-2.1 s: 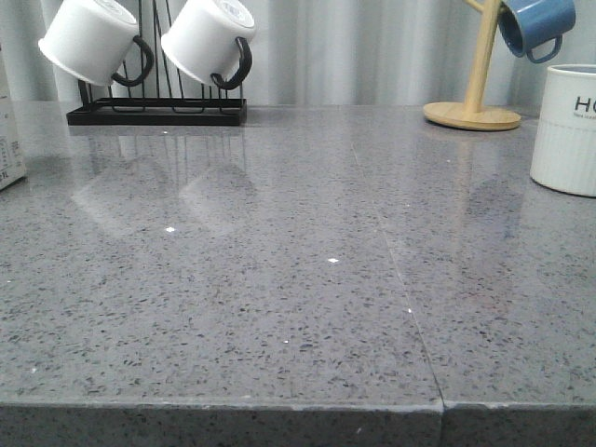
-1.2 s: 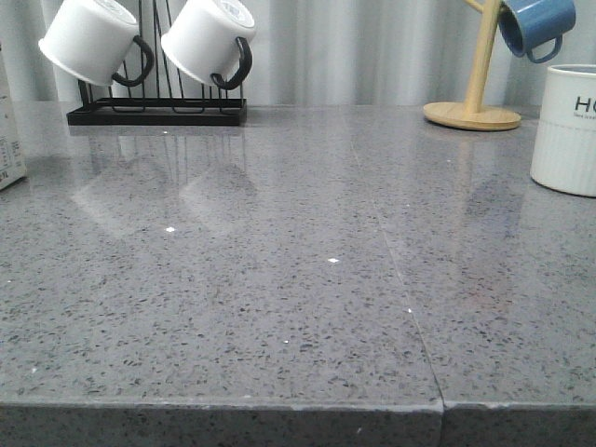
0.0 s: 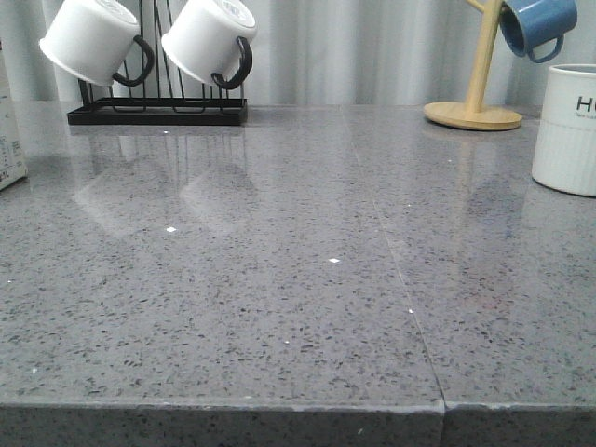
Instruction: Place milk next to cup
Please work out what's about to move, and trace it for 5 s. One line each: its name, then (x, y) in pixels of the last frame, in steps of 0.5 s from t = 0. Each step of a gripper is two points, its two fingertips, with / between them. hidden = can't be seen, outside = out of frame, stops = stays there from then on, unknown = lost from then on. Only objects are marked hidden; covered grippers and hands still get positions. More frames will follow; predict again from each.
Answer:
white HOME mug: (579, 129) (579, 129) (579, 129) (586, 129) (543, 107) (408, 90) (359, 125) stops
robot's right gripper: outside outside outside outside (593, 113)/outside (417, 92)/(420, 92) (392, 123)/(395, 123) (385, 126)/(408, 124) (443, 111)/(457, 110) (582, 74)/(582, 74) outside

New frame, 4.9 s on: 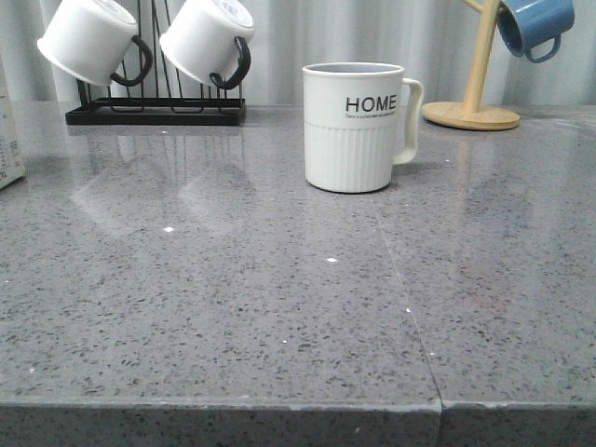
blue and white milk carton: (6, 121) (6, 121) (6, 121) (6, 121) (6, 121) (6, 121) (28, 96) (90, 37) (237, 67) (252, 84) (254, 85)
robot's left gripper: outside outside outside outside outside outside outside outside outside (216, 15)/(274, 4) (210, 24)/(278, 12)

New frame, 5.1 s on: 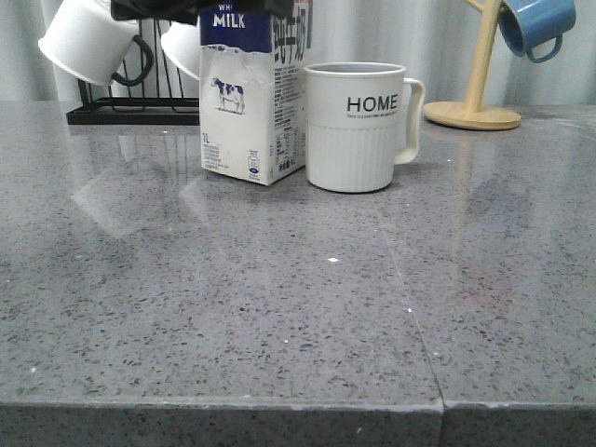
robot's left gripper: (205, 10)/outside outside outside outside outside outside outside outside outside stops

